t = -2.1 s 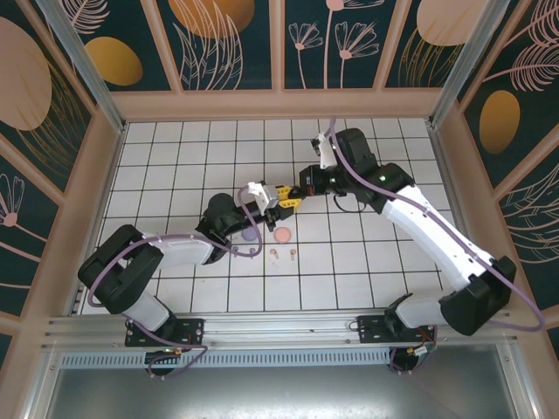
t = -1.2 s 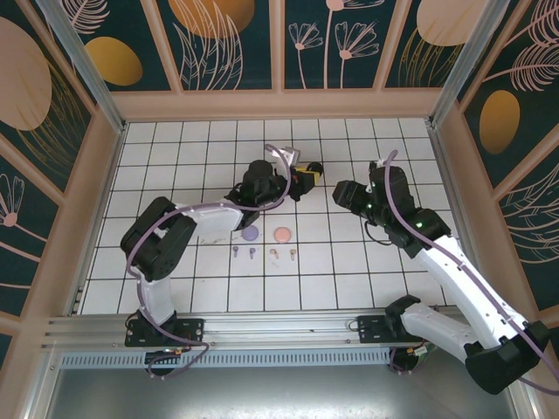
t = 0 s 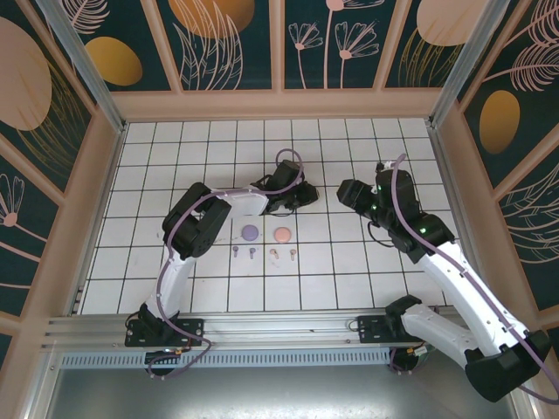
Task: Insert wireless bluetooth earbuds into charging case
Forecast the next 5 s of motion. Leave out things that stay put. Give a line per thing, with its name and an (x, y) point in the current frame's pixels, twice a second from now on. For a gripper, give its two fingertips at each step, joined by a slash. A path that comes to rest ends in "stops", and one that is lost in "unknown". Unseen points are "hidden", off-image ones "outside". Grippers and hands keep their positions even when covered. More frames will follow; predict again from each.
pink charging case: (282, 235) (282, 235) (282, 235) (282, 235) (282, 235) (282, 235) (282, 235) (282, 235) (282, 235) (282, 234) (284, 217)
robot's left gripper: (312, 195)/(316, 193) (306, 194)/(315, 192) (294, 191)/(307, 189) (281, 165)/(295, 164) (238, 182)/(264, 178) (219, 189)/(246, 182) (194, 182)/(219, 169) (200, 186)/(225, 174) (204, 185)/(229, 174) (210, 185)/(234, 175) (230, 187)/(250, 182)
robot's right gripper: (343, 186)/(360, 193) (344, 186)/(362, 193) (341, 187)/(362, 194) (337, 194)/(358, 202) (308, 224)/(330, 225) (281, 226)/(304, 224) (269, 226)/(291, 224) (272, 232)/(293, 229) (273, 234)/(292, 231) (275, 233)/(288, 231) (281, 205)/(294, 206)

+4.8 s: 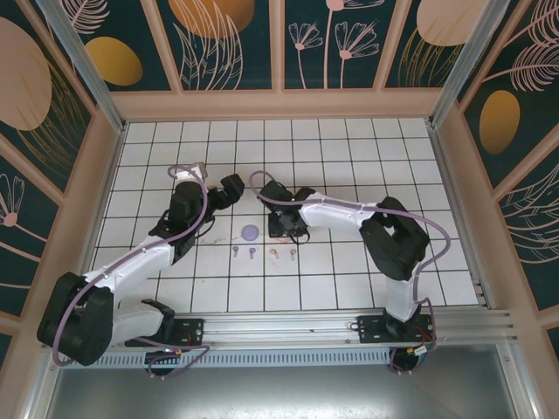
pink charging case: (282, 234) (285, 197) (285, 177) (281, 172) (279, 170) (280, 169) (279, 169) (277, 170) (284, 176) stops
robot's left gripper: (215, 184)/(237, 174) (244, 185)/(260, 185) (259, 187)/(270, 188) (270, 180)/(277, 180) (275, 172)/(280, 172) (278, 170)/(280, 170) (279, 170)/(281, 170) (277, 170)/(278, 170) (281, 171)/(283, 172) (286, 177)/(287, 179) (284, 177)/(285, 178)
robot's right gripper: (276, 231)/(290, 229) (285, 186)/(297, 189) (279, 166)/(290, 173) (276, 163)/(286, 171) (276, 163)/(286, 171) (276, 162)/(286, 170) (277, 154)/(293, 169) (308, 158)/(325, 170) (304, 169)/(323, 166) (295, 177)/(310, 172) (291, 177)/(304, 173)

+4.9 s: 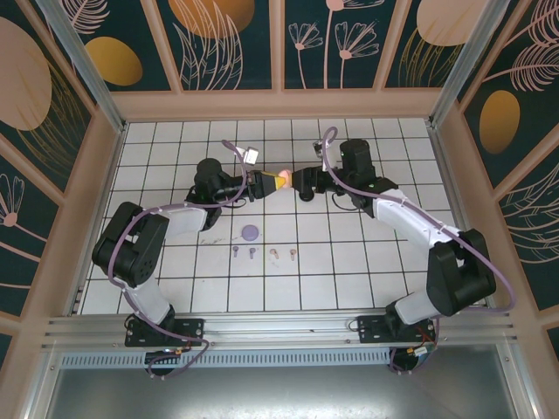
pink charging case: (286, 178) (289, 179) (290, 179) (291, 178) (291, 176) (292, 166) (293, 169) (294, 177) (293, 180) stops
robot's left gripper: (284, 177)/(286, 178) (287, 177)/(287, 178) (287, 178)/(288, 180) (289, 177)/(289, 178) (288, 175)/(289, 177) (289, 173)/(292, 177) (281, 157)/(289, 168) (282, 170)/(289, 183) (284, 176)/(289, 187) (286, 179)/(289, 186) (287, 182)/(288, 186)
robot's right gripper: (291, 177)/(304, 173) (305, 176)/(318, 174) (301, 176)/(309, 173) (297, 180)/(304, 177) (295, 176)/(296, 176) (297, 167)/(297, 167) (312, 169)/(312, 169) (307, 176)/(307, 176) (298, 175)/(298, 175) stops

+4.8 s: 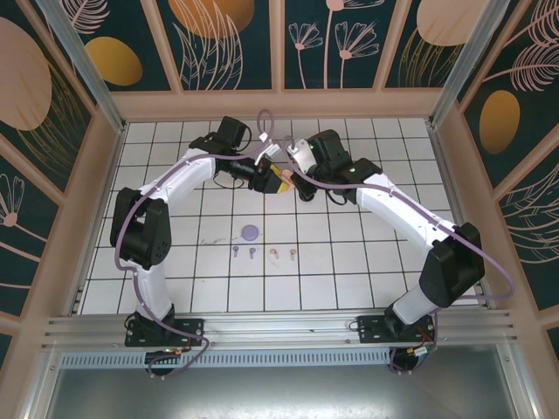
pink charging case: (289, 179) (288, 181) (284, 177) (260, 154) (239, 141) (232, 138) (232, 137) (232, 137) (234, 140) (243, 151) (257, 161)
robot's left gripper: (287, 180)/(289, 186) (287, 183)/(288, 185) (284, 180)/(286, 182) (259, 151)/(262, 153) (235, 138)/(239, 139) (230, 137)/(234, 138) (230, 136)/(234, 137) (230, 137)/(234, 138) (235, 140)/(238, 141) (247, 155)/(250, 158) (273, 171)/(276, 176)
robot's right gripper: (294, 177)/(295, 177) (294, 177)/(294, 176) (296, 181)/(309, 173) (280, 230)/(293, 224) (269, 249)/(282, 244) (269, 252)/(281, 247) (267, 253)/(276, 249) (269, 253)/(276, 250) (272, 242)/(276, 240) (295, 170)/(300, 169) (287, 146)/(291, 144)

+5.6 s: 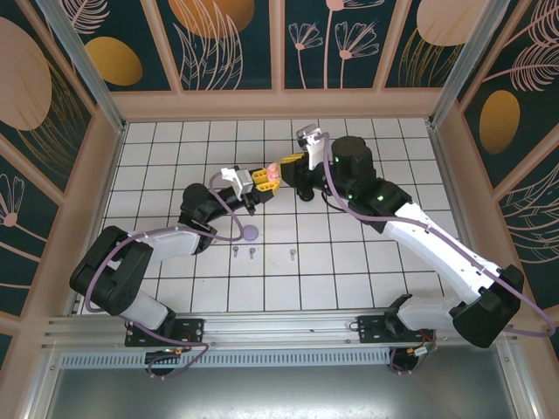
pink charging case: (273, 173) (274, 172) (275, 171) (277, 172) (276, 170) (272, 161) (263, 160) (255, 161) stops
pink earbud: (279, 167) (272, 170) (272, 169) hidden hidden (270, 160) (261, 158) (252, 160) stops
robot's left gripper: (277, 172)/(280, 178) (278, 171)/(281, 177) (279, 171)/(281, 177) (279, 172)/(282, 178) (278, 171)/(281, 176) (273, 162)/(276, 166) (262, 160)/(267, 164) (254, 162)/(259, 166) stops
robot's right gripper: (279, 163)/(282, 161) (273, 167)/(276, 165) (274, 166)/(277, 165) (274, 172)/(277, 170) (267, 175)/(282, 166) (293, 171)/(313, 168) (296, 232)/(311, 233) (289, 245)/(301, 246) (284, 248)/(294, 248) (284, 252)/(294, 251) (284, 255)/(294, 254)

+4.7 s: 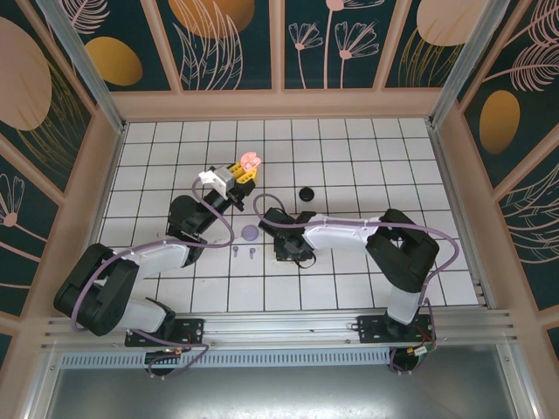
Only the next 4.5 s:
pink charging case: (251, 161) (252, 163) (255, 165) (262, 169) (270, 172) (276, 170) stops
pink earbud: (248, 160) (249, 161) (253, 163) (259, 166) (267, 169) (273, 167) stops
robot's left gripper: (249, 162)/(254, 166) (251, 163)/(255, 167) (252, 164)/(256, 168) (259, 167)/(263, 171) (268, 172)/(271, 178) (277, 170)/(280, 176) stops
robot's right gripper: (284, 254)/(294, 253) (285, 255)/(294, 254) (289, 254)/(294, 253) (298, 215)/(302, 215) (300, 154)/(304, 154) (287, 153)/(291, 152) (283, 157)/(288, 156) (281, 163)/(285, 162) (280, 165)/(285, 164) (281, 156)/(285, 155)

